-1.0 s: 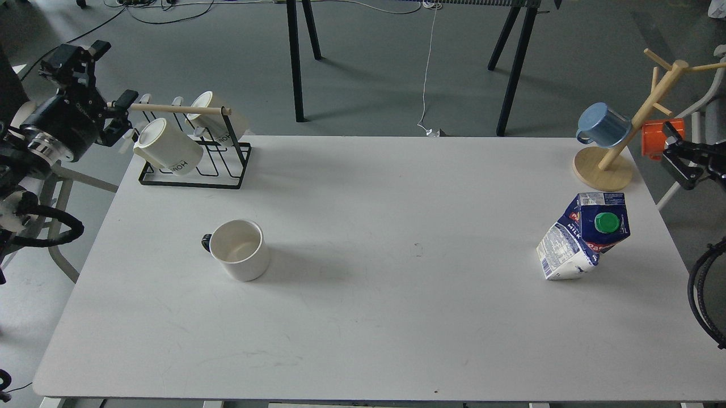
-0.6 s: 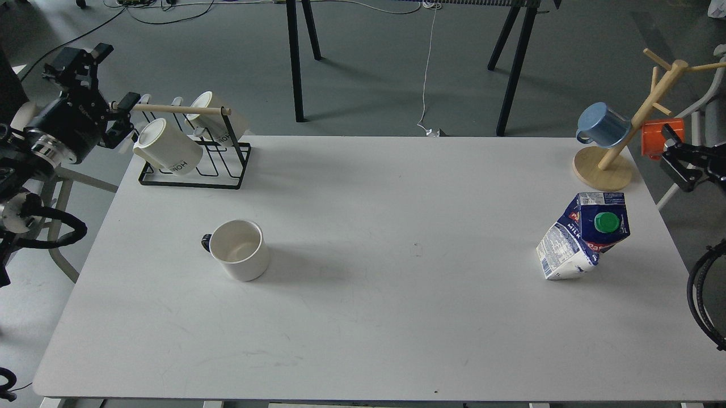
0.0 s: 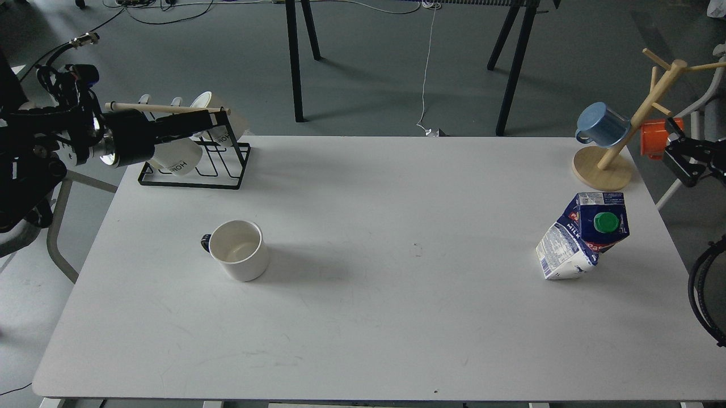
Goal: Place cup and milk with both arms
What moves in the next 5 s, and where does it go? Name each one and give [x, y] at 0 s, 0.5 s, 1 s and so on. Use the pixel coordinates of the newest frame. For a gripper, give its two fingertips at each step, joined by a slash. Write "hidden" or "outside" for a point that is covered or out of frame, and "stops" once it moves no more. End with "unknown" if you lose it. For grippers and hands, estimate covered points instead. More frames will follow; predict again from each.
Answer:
white mug with black handle: [238, 249] [238, 249] [238, 249] [240, 252] [250, 247] [288, 236] [326, 248] [364, 260] [373, 262] stops
robot's left gripper: [225, 124]/[195, 131] [229, 198]/[196, 182] [233, 226]/[201, 212] [237, 243]/[215, 233] [231, 234]/[231, 233] [275, 193]/[274, 193] [372, 226]/[372, 225] [359, 245]/[357, 244] [362, 246]/[353, 240] [353, 162]/[335, 182] [240, 65]/[252, 108]
robot's right gripper: outside/[669, 122] outside/[669, 128] outside/[667, 134] outside/[668, 136] outside/[669, 137] outside/[671, 138] outside/[672, 139] outside/[672, 141] outside/[670, 146] outside/[723, 144] outside/[670, 261]

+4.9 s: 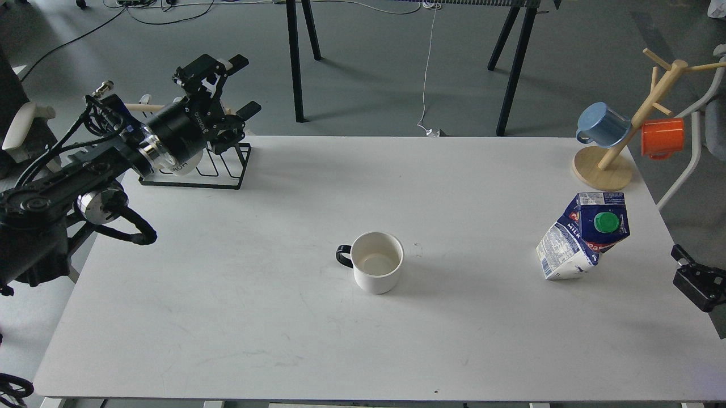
blue and white milk carton: [583, 236] [583, 236] [583, 236] [583, 236] [582, 236] [557, 230] [522, 220] [465, 235] [447, 244] stops
robot's left gripper: [247, 66]/[259, 109] [256, 80]/[263, 121] [257, 90]/[264, 130] [255, 94]/[262, 134] [255, 98]/[261, 138] [253, 105]/[258, 145] [252, 109]/[258, 148] stops
robot's right gripper: outside/[676, 249] [664, 290]/[615, 303] [632, 278]/[585, 294] [612, 256]/[566, 273] [600, 234]/[556, 250] [574, 234]/[556, 240] [533, 218]/[515, 225] [470, 235]/[453, 245] [460, 242]/[436, 259] [471, 242]/[433, 269] [554, 259]/[512, 287]

